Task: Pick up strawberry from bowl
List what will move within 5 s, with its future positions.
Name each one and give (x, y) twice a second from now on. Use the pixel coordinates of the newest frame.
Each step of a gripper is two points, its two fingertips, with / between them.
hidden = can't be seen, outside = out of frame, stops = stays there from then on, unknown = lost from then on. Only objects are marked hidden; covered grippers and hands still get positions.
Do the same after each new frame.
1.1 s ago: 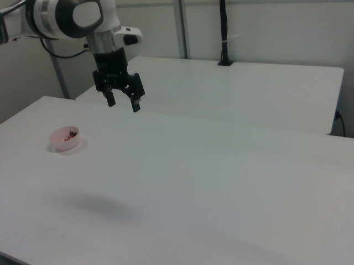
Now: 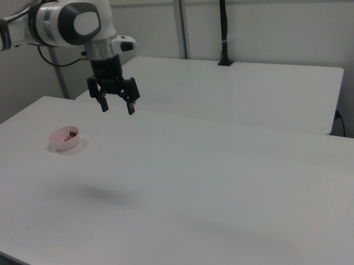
red strawberry: (70, 137) (70, 137) (70, 137) (69, 138) (68, 138) (67, 138) (66, 134) (70, 137) (86, 154) (102, 171) (109, 184)
gripper: (132, 113)/(108, 111) (90, 113)/(69, 112) (73, 128)/(54, 126) (73, 131)/(57, 130) (75, 138)/(62, 137) (75, 143)/(66, 142) (74, 142)/(66, 142) (70, 122)/(62, 122) (105, 134)/(96, 134) (119, 172)/(108, 172) (121, 176)/(100, 175)

